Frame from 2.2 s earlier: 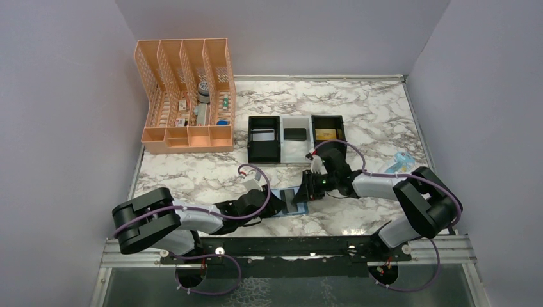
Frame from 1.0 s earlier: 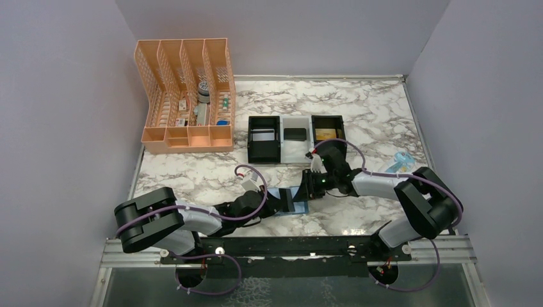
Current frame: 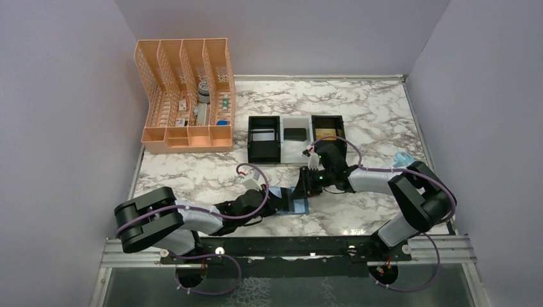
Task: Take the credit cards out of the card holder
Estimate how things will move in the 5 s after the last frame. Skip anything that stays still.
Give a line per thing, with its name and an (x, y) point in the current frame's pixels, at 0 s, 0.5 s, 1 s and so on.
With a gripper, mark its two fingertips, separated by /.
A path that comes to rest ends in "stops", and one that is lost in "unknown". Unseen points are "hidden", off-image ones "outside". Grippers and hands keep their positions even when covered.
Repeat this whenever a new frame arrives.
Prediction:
black credit card: (287, 199) (284, 195) (276, 188) (272, 177) (279, 171) (280, 166) stops
robot's left gripper: (286, 201)/(286, 201) (281, 198)/(281, 198) (274, 190)/(274, 190) (272, 182)/(272, 182) (276, 174)/(276, 174) (277, 167)/(277, 167) stops
robot's right gripper: (292, 197)/(295, 197) (291, 188)/(298, 187) (297, 177)/(309, 175) (289, 173)/(297, 171) (293, 166)/(297, 167) (291, 168)/(292, 168) (288, 165)/(287, 165) stops

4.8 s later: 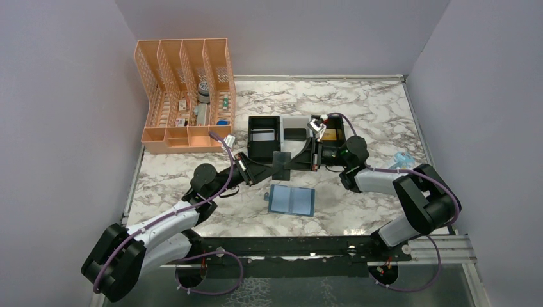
black credit card: (282, 165) (282, 165) (281, 165) (279, 167) (283, 149) (299, 134) (297, 135) stops
robot's left gripper: (277, 167)/(277, 167) (277, 167)/(277, 167) (277, 168)/(277, 168) (276, 170)/(276, 170) (272, 172)/(278, 170) (255, 160)/(274, 158) (220, 154)/(246, 154) (206, 158)/(232, 157) (205, 158)/(231, 157) stops
robot's right gripper: (284, 166)/(284, 166) (284, 167)/(284, 167) (281, 169)/(281, 169) (281, 168)/(281, 168) (284, 149)/(285, 149) (298, 136)/(299, 136) (296, 133)/(297, 133) (298, 129)/(299, 128) stops

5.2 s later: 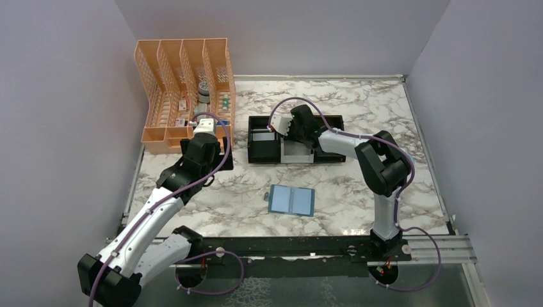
robot's left gripper: (201, 157)/(228, 156) (201, 158)/(228, 157) (202, 158)/(228, 157) (212, 159)/(237, 161) (233, 166)/(255, 170) (264, 193)/(281, 198) (271, 202)/(283, 206) (272, 203)/(276, 205) stops
robot's right gripper: (296, 134)/(297, 128) (293, 138)/(296, 130) (292, 137)/(295, 129) (297, 138)/(303, 135) (301, 168)/(306, 169) (307, 195)/(312, 197) (306, 200)/(310, 202) (305, 200)/(309, 201) (305, 198)/(309, 200) (301, 195)/(304, 197) (295, 192)/(299, 194)

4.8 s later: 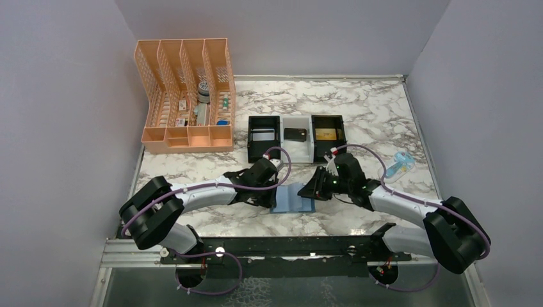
robot's left gripper: (275, 205)/(276, 205) (275, 205)/(276, 205) (275, 205)/(276, 205) (275, 205)/(276, 205) (275, 204)/(276, 205) (277, 204)/(278, 204) (278, 204)/(279, 205) (279, 205)/(279, 206) (277, 202)/(284, 205) (273, 197)/(287, 200) (268, 196)/(284, 199)
robot's right gripper: (298, 193)/(302, 195) (289, 190)/(292, 192) (288, 184)/(292, 186) (302, 185)/(309, 187) (305, 197)/(311, 198) (299, 192)/(302, 193) (294, 192)/(295, 192) (293, 195)/(293, 195) (305, 191)/(307, 191) (307, 198)/(309, 199) (305, 198)/(307, 199)

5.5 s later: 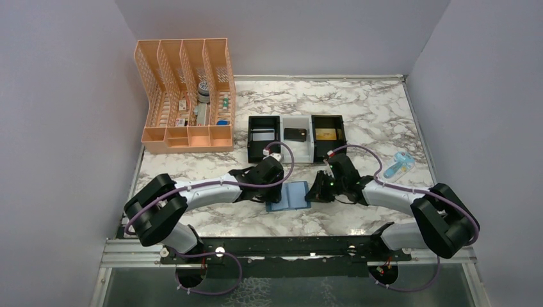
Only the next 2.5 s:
robot's left gripper: (273, 197)/(281, 198) (283, 198)/(288, 199) (270, 191)/(285, 195) (244, 159)/(269, 163) (195, 143)/(223, 138) (185, 133)/(215, 127)
robot's right gripper: (304, 199)/(306, 199) (304, 199)/(305, 199) (311, 189)/(317, 190) (321, 148)/(340, 147) (343, 107)/(369, 108) (345, 99)/(374, 96)

